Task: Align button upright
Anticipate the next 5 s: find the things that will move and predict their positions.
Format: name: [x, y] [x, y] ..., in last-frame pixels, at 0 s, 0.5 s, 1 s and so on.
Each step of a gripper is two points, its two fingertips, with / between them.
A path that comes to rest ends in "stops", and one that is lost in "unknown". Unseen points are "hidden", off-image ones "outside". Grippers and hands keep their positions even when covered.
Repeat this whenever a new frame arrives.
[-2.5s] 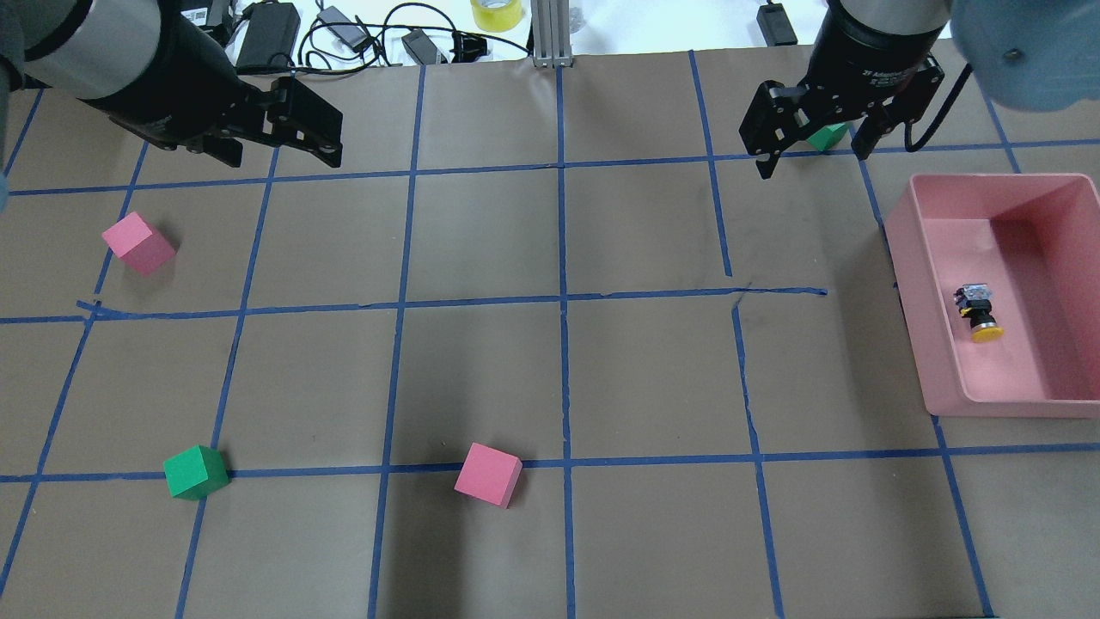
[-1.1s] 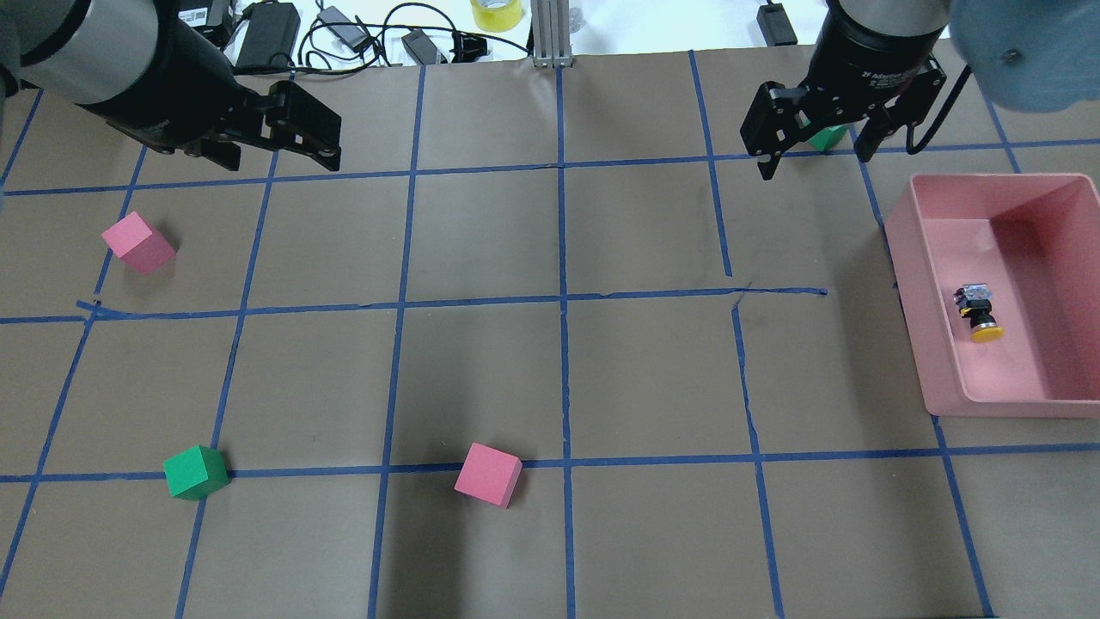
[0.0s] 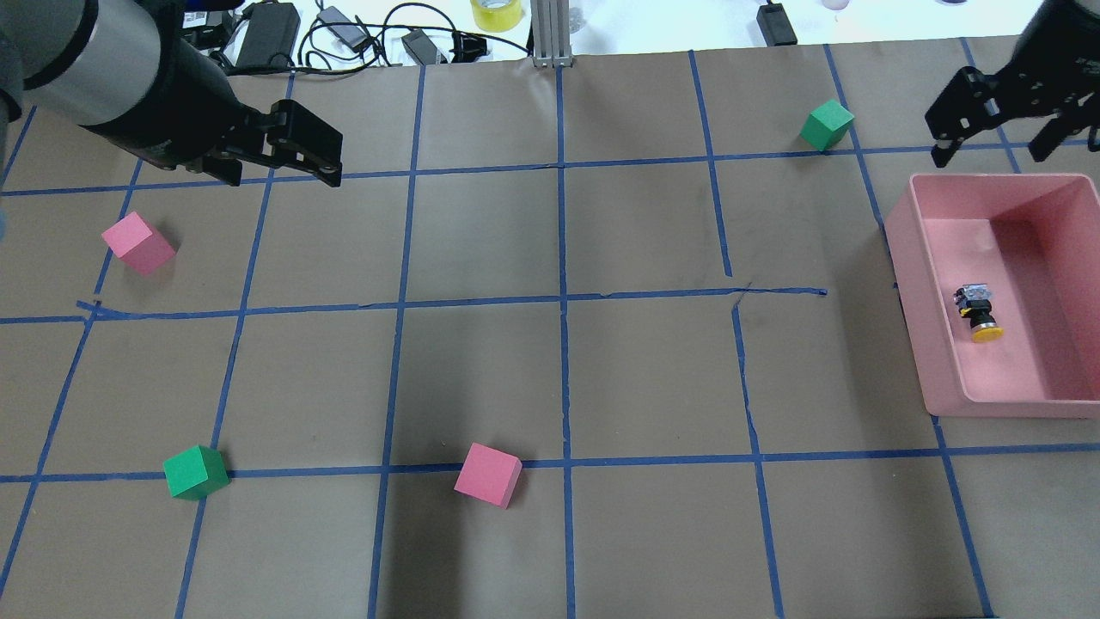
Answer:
yellow-capped black push button: [978, 311] [978, 311] [978, 311] [978, 311] [978, 311] [978, 311] [990, 315] [1003, 305] [1019, 266] [999, 210] [851, 191]
robot's left gripper: [243, 177]/[334, 176] [241, 177]/[333, 176] [242, 177]/[333, 176] [242, 177]/[334, 176] [242, 178]/[334, 176] [242, 178]/[333, 177] [243, 188]/[334, 186] [242, 189]/[334, 188] [241, 189]/[333, 188] [241, 196]/[333, 195] [241, 201]/[333, 200]
robot's right gripper: [939, 160]/[1030, 155] [985, 202]/[1065, 202] [981, 240]/[1056, 243] [968, 276]/[1039, 280] [960, 302]/[1029, 307] [962, 314]/[1031, 320] [967, 319]/[1017, 323] [983, 311]/[1013, 314] [1003, 273]/[1035, 276] [980, 214]/[1013, 213] [824, 192]/[856, 189]

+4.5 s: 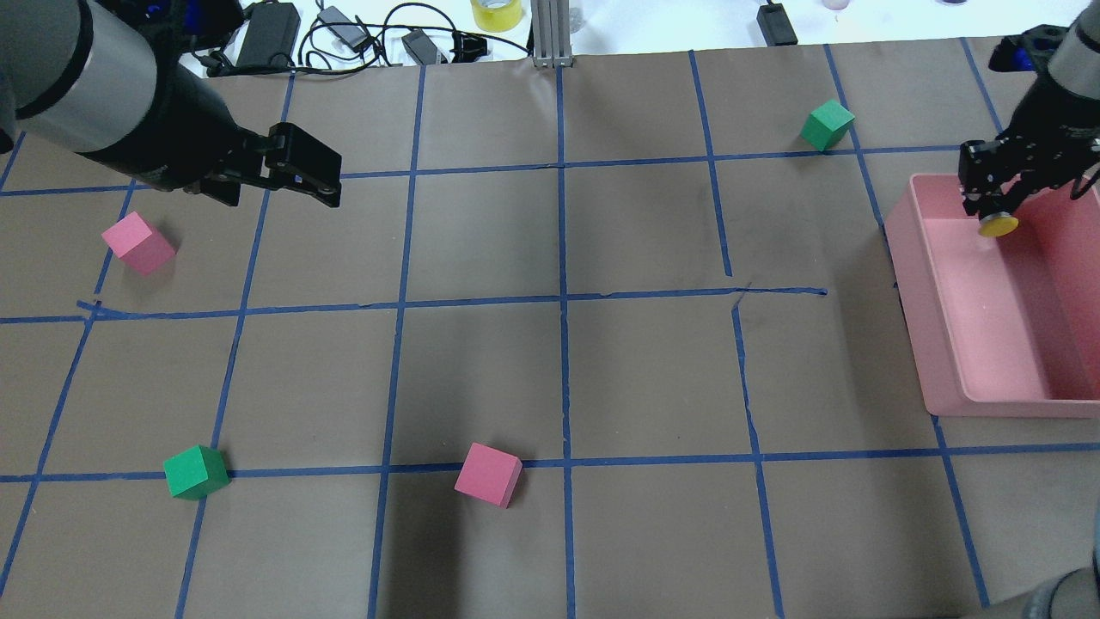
yellow-capped black push button: [993, 205] [839, 192] [706, 198] [627, 208] [578, 214] [558, 224] [549, 235] [544, 247] stops
robot's left gripper: [241, 197]/[333, 196] [241, 201]/[333, 200] [240, 201]/[333, 200] [240, 201]/[333, 200] [240, 202]/[333, 201] [240, 207]/[333, 206] [238, 217]/[332, 216] [238, 219]/[332, 218] stops
robot's right gripper: [969, 210]/[1002, 209] [808, 191]/[840, 188] [689, 202]/[718, 199] [606, 214]/[632, 211] [564, 215]/[590, 213] [542, 226]/[567, 225] [537, 236]/[562, 235] [526, 245]/[562, 243] [529, 218]/[592, 215] [644, 191]/[720, 188] [731, 190]/[814, 173]

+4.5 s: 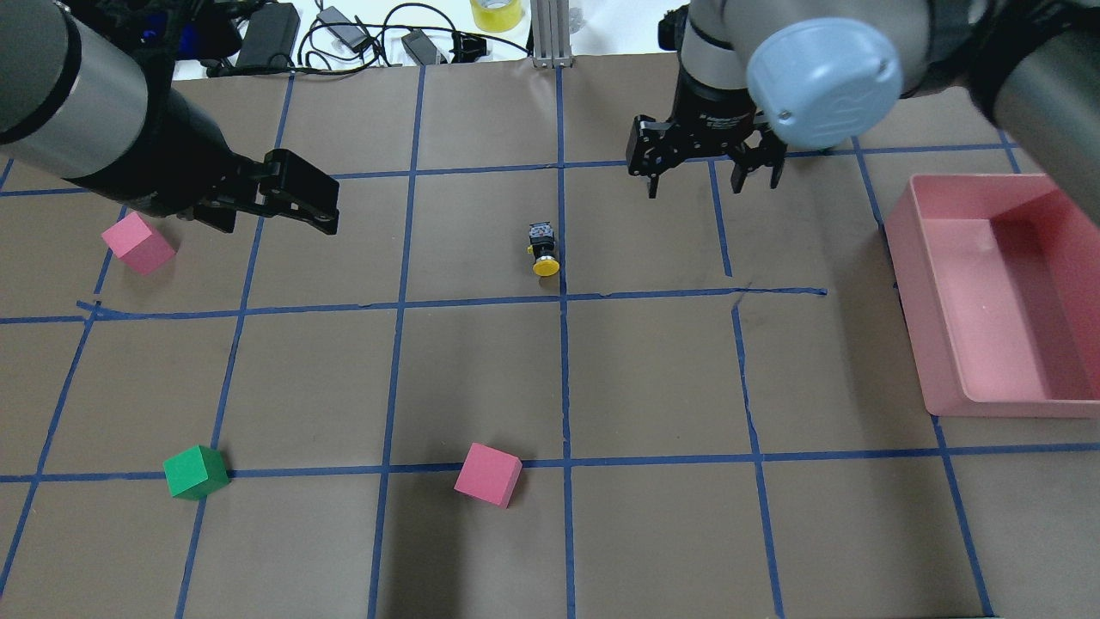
robot's left gripper: [237, 223]/[331, 222] [237, 227]/[331, 226] [236, 228]/[330, 227] [236, 228]/[330, 227] [236, 229]/[330, 228] [269, 242]/[357, 239] [367, 242]/[447, 236] [451, 262]/[522, 258] [479, 248]/[543, 244] [496, 234]/[556, 230] [511, 242]/[568, 239]
robot's right gripper: [654, 191]/[731, 187] [735, 189]/[818, 172] [743, 183]/[826, 166] [743, 184]/[826, 167] [747, 187]/[830, 169] [748, 190]/[833, 172] [747, 196]/[833, 180] [750, 188]/[837, 172] [753, 172]/[844, 156] [740, 180]/[833, 168] [743, 188]/[837, 176]

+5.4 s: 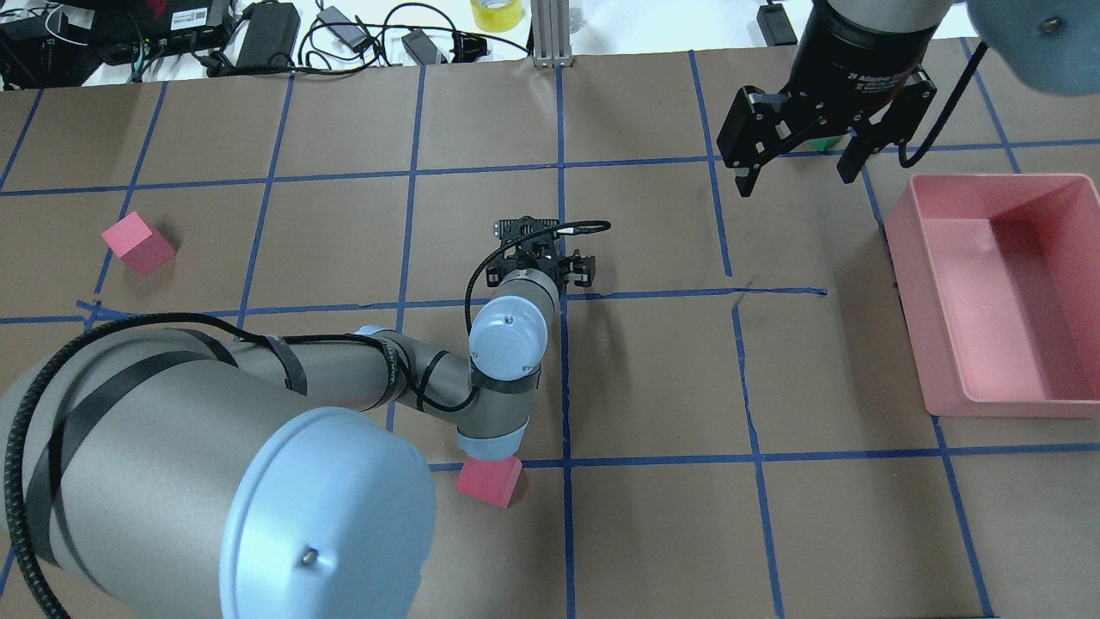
robot's left gripper: [521, 255]/[576, 253] [536, 254]/[563, 253] [538, 240]/[563, 240] [540, 240]/[567, 241] [545, 275]/[573, 272] [554, 284]/[581, 277] [548, 278]/[574, 271] [542, 276]/[567, 268] [521, 264]/[575, 248] [465, 222]/[533, 204] [403, 217]/[486, 218]

